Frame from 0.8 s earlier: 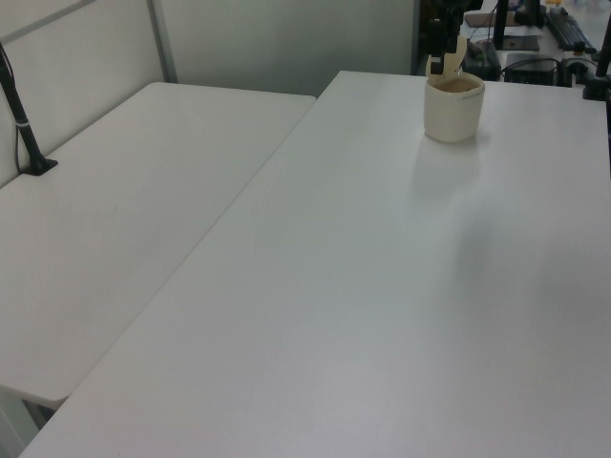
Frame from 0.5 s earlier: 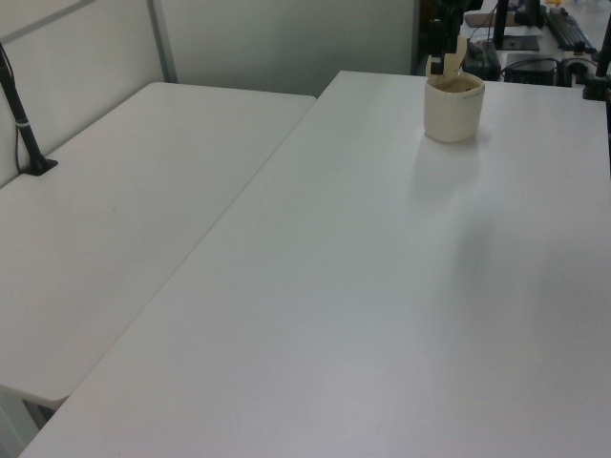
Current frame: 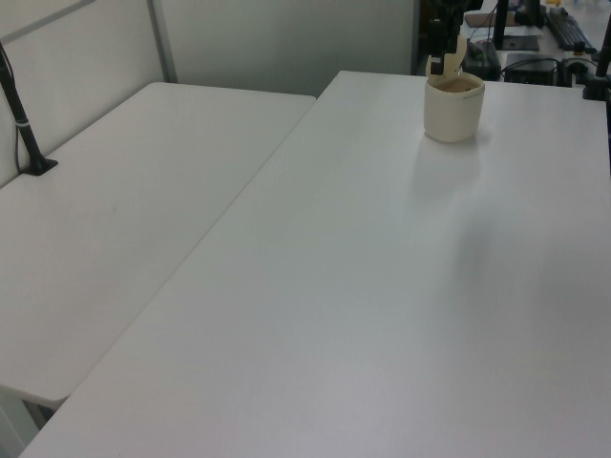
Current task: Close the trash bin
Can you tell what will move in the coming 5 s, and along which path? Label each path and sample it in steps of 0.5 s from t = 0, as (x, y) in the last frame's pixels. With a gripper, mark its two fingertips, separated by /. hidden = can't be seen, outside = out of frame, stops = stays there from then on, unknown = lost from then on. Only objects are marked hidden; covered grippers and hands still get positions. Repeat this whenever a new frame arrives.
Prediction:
cream trash bin lid: (446, 59) (446, 59) (446, 59) (446, 59) (446, 59) (446, 59) (446, 59) (446, 59) (447, 60) (450, 67) (453, 77)
gripper: (450, 54)/(437, 74) (447, 60)/(439, 75) (444, 73)/(444, 74) (448, 68)/(448, 68) (455, 45)/(455, 45) (456, 16)/(456, 16) (451, 5)/(451, 5) (447, 21)/(447, 21) (451, 32)/(450, 32) (462, 52)/(462, 52) (462, 74)/(462, 74)

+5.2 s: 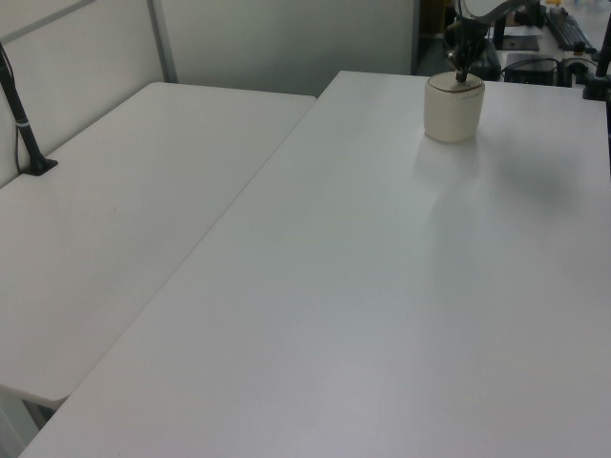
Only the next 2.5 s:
gripper: (461, 80)/(461, 81) (461, 83)/(460, 83) (461, 83)/(461, 84) (452, 67)/(451, 67) (438, 62)/(437, 63) (449, 63)/(448, 65)

